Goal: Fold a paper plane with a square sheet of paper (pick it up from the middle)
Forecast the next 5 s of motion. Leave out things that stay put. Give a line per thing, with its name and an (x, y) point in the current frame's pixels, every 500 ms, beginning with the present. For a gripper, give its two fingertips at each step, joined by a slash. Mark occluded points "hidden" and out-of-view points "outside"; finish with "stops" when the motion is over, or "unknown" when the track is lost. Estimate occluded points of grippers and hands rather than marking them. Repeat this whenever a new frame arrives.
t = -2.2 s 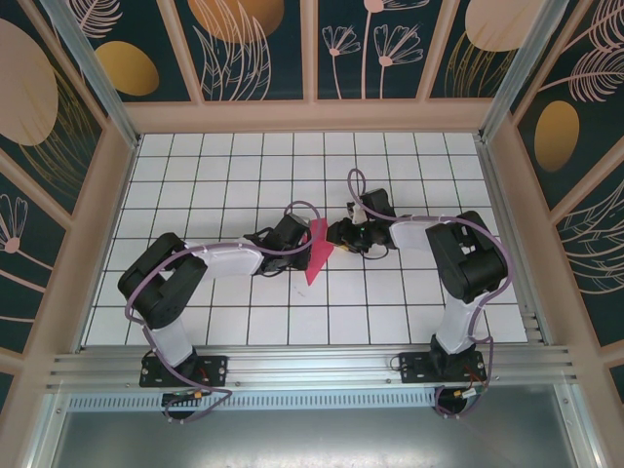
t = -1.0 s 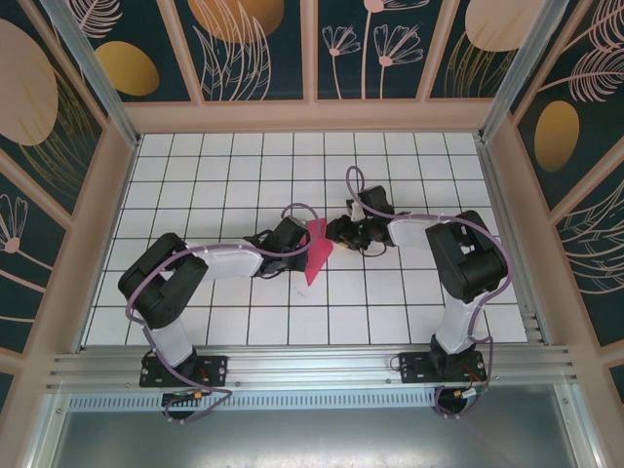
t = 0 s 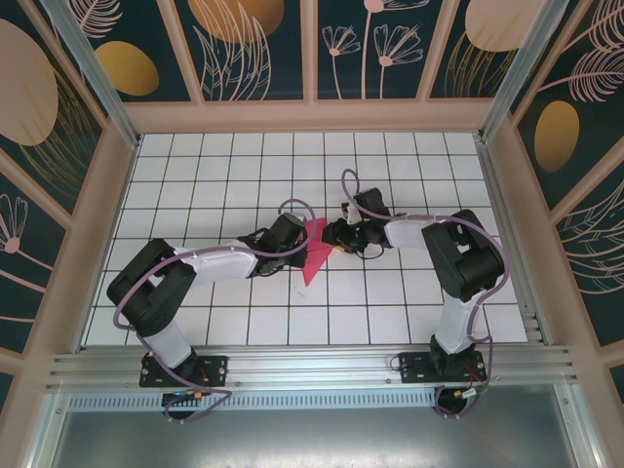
robot's left gripper: (298, 249)/(301, 250) (298, 255)/(299, 255) (296, 253)/(301, 254) (307, 258)/(318, 261) (306, 265)/(317, 269) (308, 263)/(316, 266) (306, 262)/(316, 266) (308, 261)/(316, 265) (309, 262)/(316, 265) (312, 263)/(314, 264) (315, 263)/(317, 264)

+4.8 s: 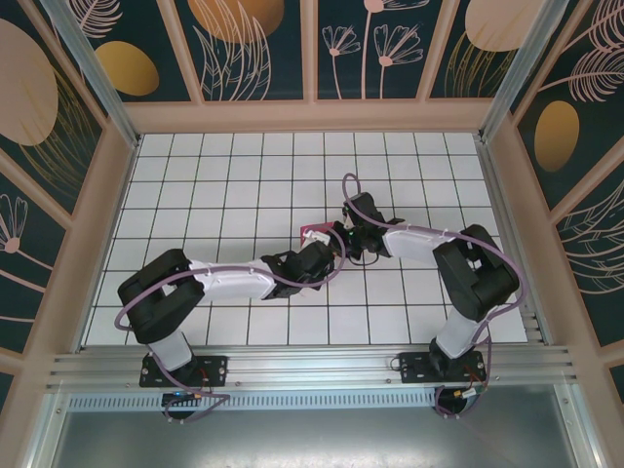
robot's left gripper: (313, 263)/(315, 264) (314, 263)/(319, 265) (302, 258)/(318, 265) (297, 258)/(313, 264) (299, 263)/(308, 267) (298, 263)/(302, 265) (304, 265)/(305, 265) (310, 271)/(310, 271) (308, 269)/(308, 270) (306, 273)/(307, 273) (302, 273)/(303, 273)
robot's right gripper: (322, 245)/(326, 247) (322, 241)/(323, 241) (319, 238)/(320, 238) (315, 231)/(316, 232) (312, 232)/(312, 232) (312, 232)/(312, 232) (312, 231)/(313, 231) (311, 229)/(321, 234) (319, 224)/(332, 230) (318, 229)/(324, 231) (314, 239)/(316, 240)

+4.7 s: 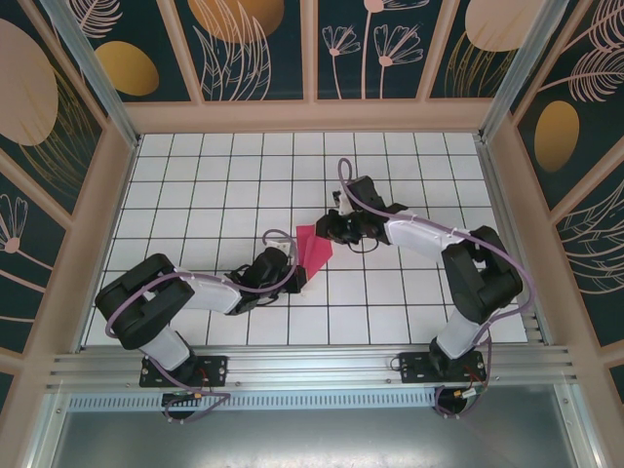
robot's left gripper: (304, 274)/(305, 274) (302, 273)/(303, 273) (301, 275)/(302, 274) (300, 274)/(304, 273) (291, 268)/(297, 266) (294, 264)/(297, 263) (294, 266)/(296, 266) (295, 266)/(297, 265) (293, 263)/(297, 262) (299, 252)/(301, 252) (300, 256)/(301, 256)
robot's right gripper: (316, 233)/(321, 234) (309, 244)/(311, 244) stops

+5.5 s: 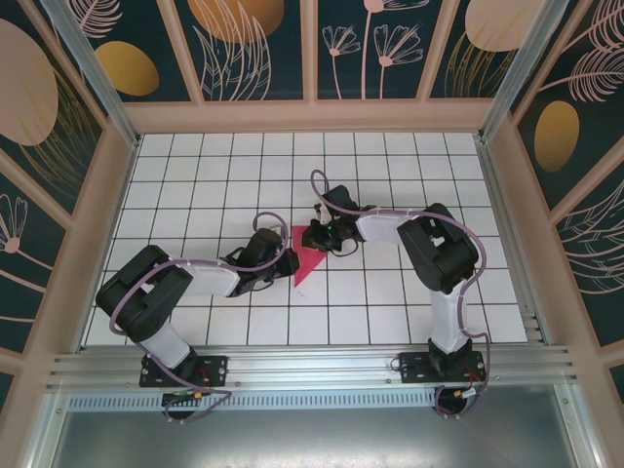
robot's left gripper: (296, 261)/(297, 260) (295, 260)/(296, 260) (295, 264)/(296, 263) (295, 264)/(296, 264) (295, 264)/(296, 264) (293, 258)/(295, 258) (290, 246)/(292, 245) stops
robot's right gripper: (303, 245)/(306, 246) (303, 245)/(306, 246) (302, 245)/(305, 246) (301, 240)/(303, 241) (303, 255)/(303, 255) (303, 255)/(303, 255) (303, 255)/(303, 255) (304, 252)/(305, 253) (303, 252)/(304, 252) (304, 251)/(306, 251) (298, 261)/(300, 261)

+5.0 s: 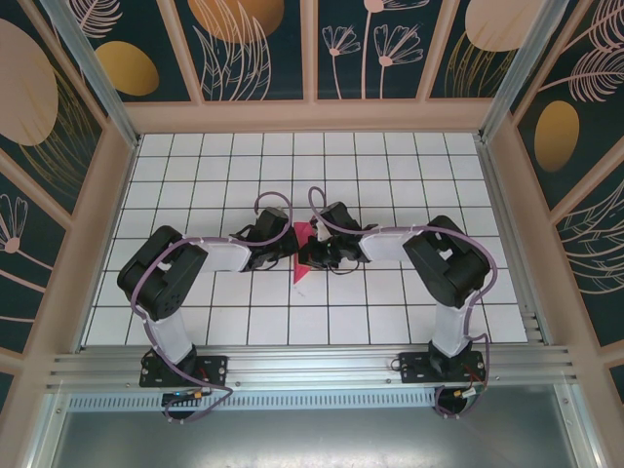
robot's right gripper: (299, 262)/(300, 262) (299, 264)/(301, 265) (303, 263)/(304, 263) (300, 267)/(301, 268) (297, 267)/(299, 267) (304, 256)/(307, 257) (308, 251)/(312, 252) stops

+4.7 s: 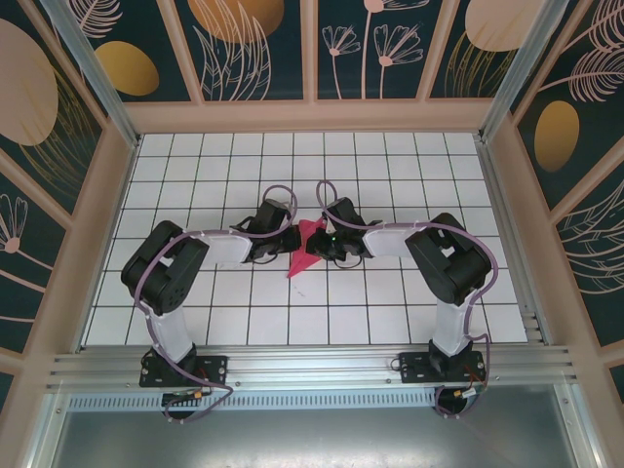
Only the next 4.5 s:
robot's right gripper: (308, 250)/(312, 251) (306, 248)/(308, 249) (297, 246)/(297, 247) (300, 258)/(300, 259) (297, 255)/(298, 256) (298, 259)/(298, 259) (296, 259)/(296, 259) (294, 265)/(295, 265) (292, 265)/(292, 265) (288, 266)/(289, 266)

